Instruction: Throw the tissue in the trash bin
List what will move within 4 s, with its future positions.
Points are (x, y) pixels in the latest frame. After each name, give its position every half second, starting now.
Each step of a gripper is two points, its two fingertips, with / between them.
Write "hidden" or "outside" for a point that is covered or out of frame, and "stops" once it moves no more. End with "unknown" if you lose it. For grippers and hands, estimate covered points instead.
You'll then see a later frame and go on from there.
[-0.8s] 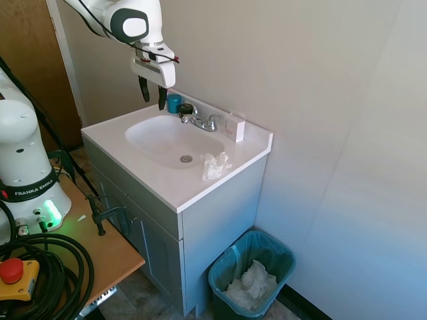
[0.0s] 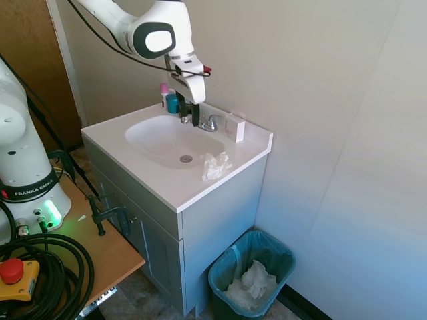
crumpled white tissue: (216, 166) (216, 166) (215, 166) (215, 166) (214, 162) (228, 160) (243, 173) (252, 204) (253, 228)
robot gripper with black fingers: (184, 117)/(196, 127) (209, 147)/(217, 159) (212, 155)/(219, 165) (214, 158)/(218, 165) (216, 156)/(218, 159) (232, 152)/(234, 154) (249, 163)/(250, 165) (258, 196)/(259, 198) (260, 196)/(262, 202)

